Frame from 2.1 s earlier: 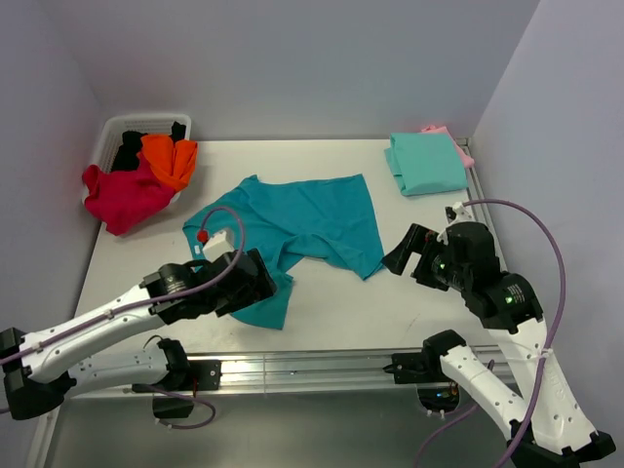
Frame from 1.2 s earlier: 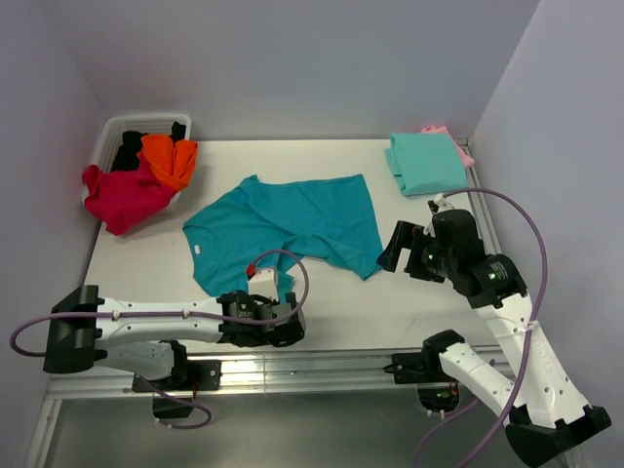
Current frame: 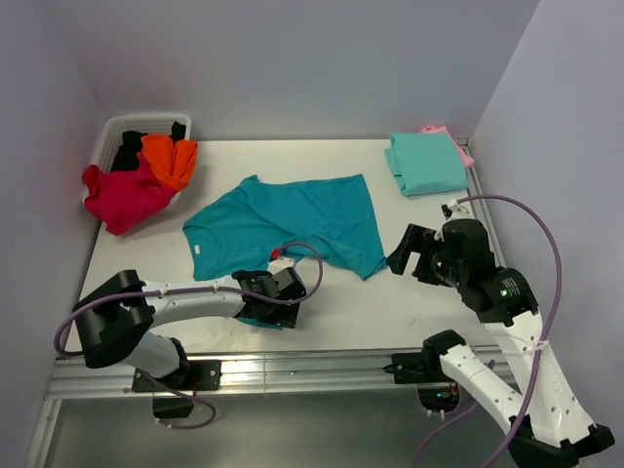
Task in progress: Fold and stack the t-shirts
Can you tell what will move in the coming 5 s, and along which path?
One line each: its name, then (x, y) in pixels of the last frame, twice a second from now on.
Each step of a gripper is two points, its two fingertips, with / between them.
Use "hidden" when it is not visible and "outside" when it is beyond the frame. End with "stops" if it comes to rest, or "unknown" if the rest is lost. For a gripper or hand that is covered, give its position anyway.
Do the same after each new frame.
dark teal t-shirt: (283, 237) (284, 238) (284, 238) (283, 238) (283, 238) (289, 238) (311, 241) (324, 219) (323, 159) (308, 172) (301, 221)
robot's left gripper: (261, 315)/(290, 321) (278, 313)/(278, 313) (278, 314)/(278, 314) (270, 321)/(270, 321) (270, 321)/(270, 321) (271, 308)/(271, 308) (255, 257)/(255, 257) (245, 172)/(245, 172) (205, 85)/(205, 85) (210, 200)/(210, 200) (226, 272)/(226, 272)
robot's right gripper: (388, 259)/(420, 267) (380, 256)/(411, 265) (355, 272)/(380, 285) (351, 264)/(371, 275) (359, 273)/(364, 276) (367, 264)/(367, 264) (415, 224)/(415, 224) (413, 143)/(413, 143) (446, 76)/(446, 76) (403, 196)/(403, 196) (391, 263)/(391, 263)

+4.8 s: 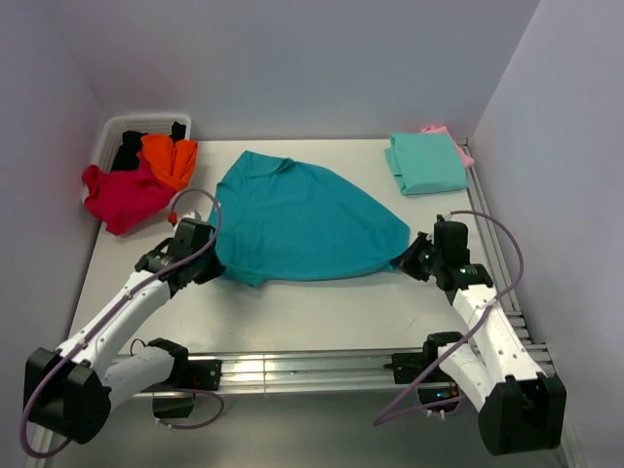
dark teal t-shirt: (300, 222) (301, 218) (299, 181) (300, 208) (313, 245) (312, 227) (325, 163) (315, 252) (316, 293) (312, 278) (302, 243)
robot's left gripper: (222, 270)/(222, 270) (231, 267)/(231, 267) (233, 105)/(233, 105) (194, 162)/(194, 162) (240, 280)/(240, 280) (258, 209)/(258, 209) (191, 128)/(191, 128) (111, 207)/(111, 207) (209, 180)/(209, 180) (238, 175)/(242, 174) (214, 145)/(242, 134)
robot's right gripper: (392, 263)/(392, 263) (391, 265)/(391, 265) (378, 89)/(378, 89) (402, 184)/(402, 184) (375, 277)/(375, 277) (368, 223)/(368, 223) (455, 139)/(455, 139) (480, 193)/(480, 193) (443, 168)/(443, 168) (389, 187)/(396, 190) (383, 141)/(411, 154)

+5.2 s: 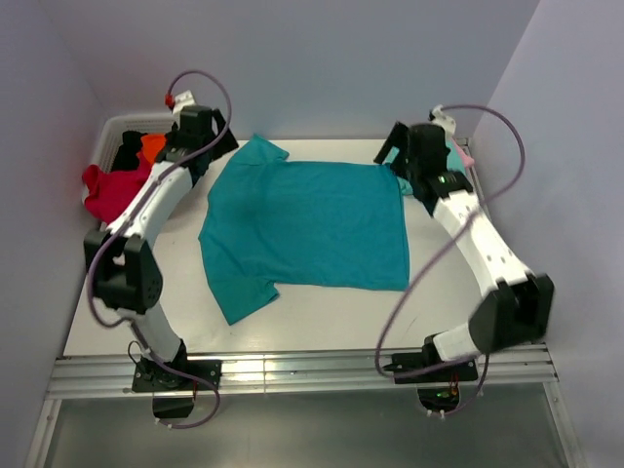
robot's left gripper: (200, 157)/(230, 143) (222, 221)/(249, 211) (211, 225)/(238, 214) (201, 238)/(229, 226) (176, 219)/(207, 201) (208, 303)/(237, 285) (212, 335)/(236, 317) (210, 338)/(229, 322) (222, 327)/(224, 325) (225, 322)/(225, 322) (227, 315)/(227, 315)
robot's right gripper: (382, 154)/(412, 169) (363, 231)/(393, 244) (373, 230)/(403, 244) (374, 230)/(405, 243) (383, 217)/(414, 231) (380, 245)/(412, 256) (383, 253)/(416, 262) (384, 252)/(419, 259) (384, 253)/(419, 259) (376, 279)/(406, 291) (378, 274)/(401, 289)

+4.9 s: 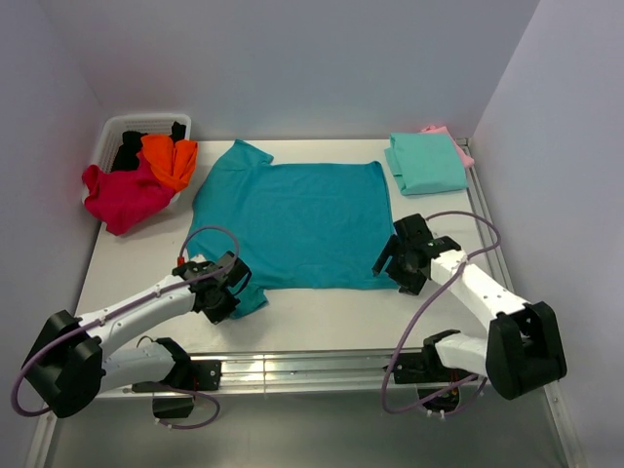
dark teal t-shirt: (290, 228) (290, 228) (290, 228) (295, 232) (301, 236) (304, 232) (301, 224) stops
robot's left gripper: (228, 315)/(228, 315) (226, 313)/(226, 313) (225, 309)/(225, 309) (223, 306)/(223, 306) (220, 305)/(220, 305) (227, 258)/(227, 258) (228, 217)/(228, 217) (206, 201)/(236, 185) (196, 282)/(225, 262) (204, 271)/(231, 252) (209, 267)/(224, 256)
robot's right gripper: (376, 274)/(400, 289) (386, 285)/(405, 300) (391, 283)/(401, 291) (395, 282)/(395, 282) (404, 292)/(404, 292) (407, 276)/(407, 276) (405, 244)/(405, 244) (393, 209)/(419, 228) (390, 266)/(415, 288) (388, 261)/(411, 281) (399, 264)/(401, 265)

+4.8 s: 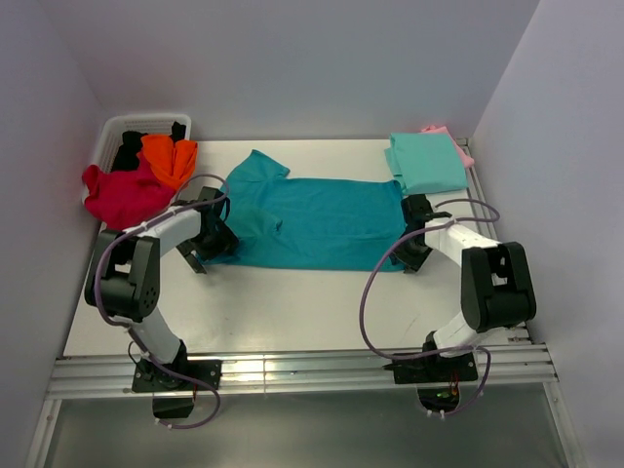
dark teal t-shirt: (301, 220) (297, 220) (306, 240) (308, 275) stops
robot's left gripper: (205, 271)/(229, 254) (217, 259)/(217, 259) (220, 281)/(220, 281) (206, 328)/(229, 308) (205, 227)/(236, 206) (222, 183)/(248, 168) (241, 214)/(267, 199) (240, 209)/(265, 195) (242, 210)/(258, 201) (250, 206)/(250, 206) (248, 211)/(248, 211)
robot's right gripper: (395, 263)/(405, 270) (400, 261)/(400, 261) (411, 270)/(411, 270) (415, 292)/(427, 304) (411, 255)/(438, 281) (407, 249)/(433, 273) (410, 253)/(436, 277) (410, 264)/(437, 287) (410, 265)/(437, 288) (399, 235)/(423, 254) (395, 195)/(415, 210)

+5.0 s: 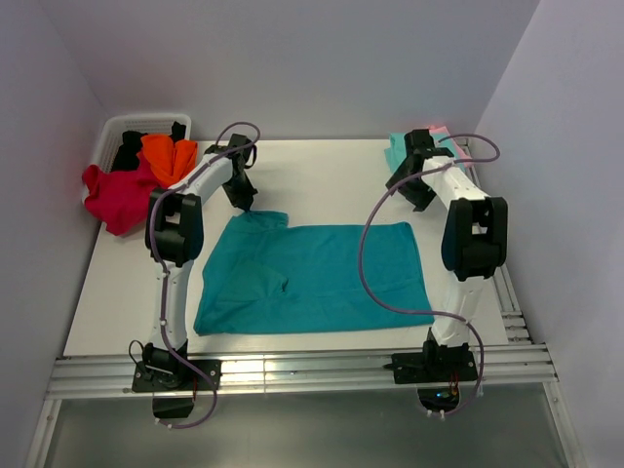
dark teal t-shirt: (311, 278) (311, 278) (311, 278) (311, 277) (311, 276) (312, 283) (312, 287) (313, 291) (305, 284) (269, 266) (253, 261)
robot's left gripper: (248, 211)/(248, 211) (246, 214)/(246, 214) (243, 218)/(243, 218) (234, 200)/(234, 200) (220, 228)/(220, 228) (226, 276)/(226, 276) (203, 303)/(236, 286) (228, 289)/(235, 285) (232, 268)/(232, 268) (269, 186)/(269, 186) (259, 141)/(286, 131)
robot's right gripper: (395, 195)/(415, 210) (397, 217)/(410, 227) (402, 226)/(402, 226) (406, 205)/(406, 205) (412, 227)/(412, 227) (419, 251)/(419, 251) (409, 258)/(434, 281) (400, 257)/(400, 257) (381, 272)/(381, 272) (294, 319)/(294, 319) (259, 291)/(271, 285)

